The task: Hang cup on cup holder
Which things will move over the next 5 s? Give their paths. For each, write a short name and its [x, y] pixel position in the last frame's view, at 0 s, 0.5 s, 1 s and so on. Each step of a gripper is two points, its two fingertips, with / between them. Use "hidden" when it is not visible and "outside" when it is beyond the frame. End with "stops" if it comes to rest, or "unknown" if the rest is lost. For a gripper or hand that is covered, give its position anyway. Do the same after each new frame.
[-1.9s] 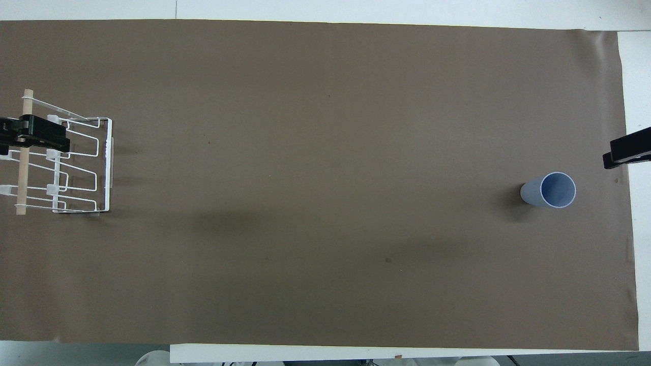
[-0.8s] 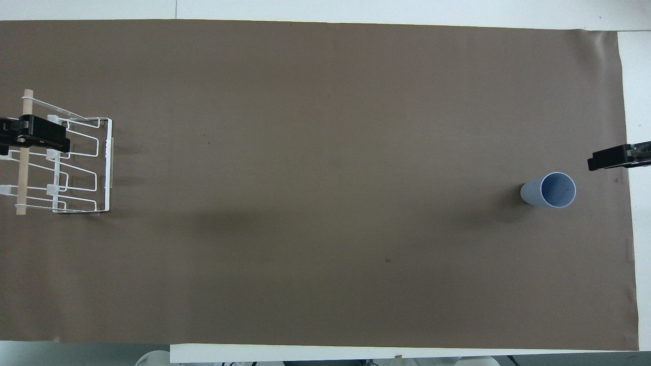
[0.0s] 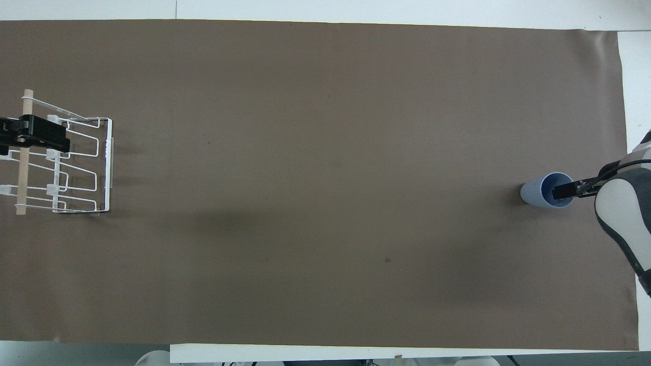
blue plastic cup: [549, 190] [549, 190] [546, 193] [515, 186] [429, 181] [364, 177] [322, 182] [307, 183] [311, 179] [312, 179] [310, 186]
robot's left gripper: [63, 145]/[5, 149] [63, 145]/[5, 149] [63, 145]/[5, 149] [62, 147]/[5, 151] [103, 137]/[57, 168] [201, 120]/[182, 175] [278, 145]/[275, 206] [283, 163]/[287, 220] [296, 145]/[304, 198] [313, 158]/[315, 201] [313, 164]/[309, 207]
robot's right gripper: [593, 189]/[556, 194] [576, 193]/[553, 196] [565, 192]/[563, 192] [528, 184]/[526, 184] [444, 182]/[443, 182] [378, 186]/[377, 186] [328, 191]/[327, 191] [324, 193]/[323, 192] [327, 187]/[326, 186] [325, 190]/[324, 189] [326, 194]/[321, 189]

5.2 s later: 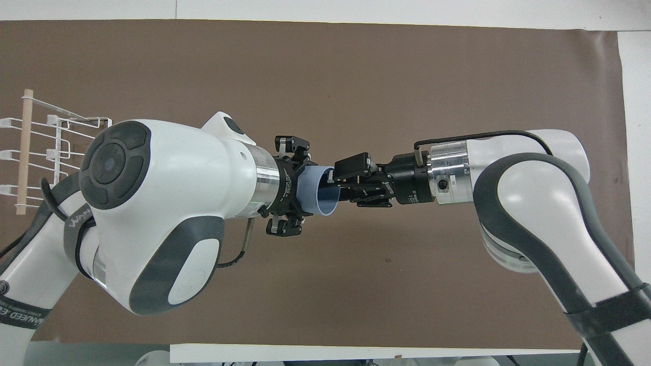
blue plastic cup: [309, 189] [303, 180] [231, 167] [141, 144] [68, 104] [44, 86] [38, 92] [30, 101] [27, 108] [34, 113] [62, 124]
robot's left gripper: [312, 166]/[308, 208] [304, 158]/[301, 200] [231, 139]/[219, 178] [153, 140]/[132, 172] [80, 106]/[52, 136] [58, 76]/[36, 106] [48, 82]/[30, 113] [35, 87]/[17, 120] [28, 98]/[12, 131] [38, 100]/[24, 133] [40, 100]/[24, 136]
robot's right gripper: [332, 195]/[320, 182] [429, 169]/[402, 155] [554, 174]/[511, 169] outside/[604, 170] outside/[609, 171] outside/[617, 172] outside/[616, 173] stops

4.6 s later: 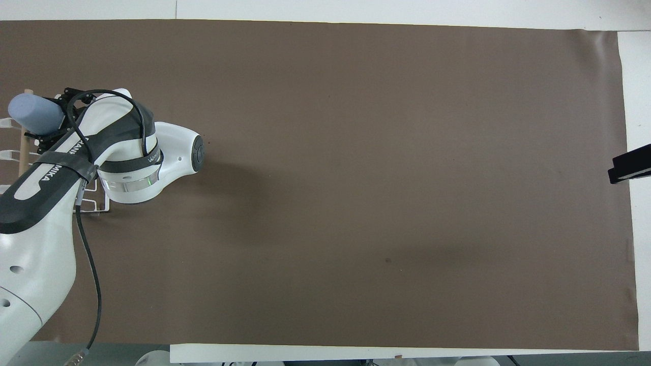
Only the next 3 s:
blue plastic cup: [37, 114] [71, 128] hidden hidden [71, 128] stops
robot's left gripper: [40, 101]/[26, 134] [41, 97]/[25, 136] [32, 83]/[17, 125] [17, 65]/outside outside [78, 141]/[20, 158] [82, 167]/[28, 163]

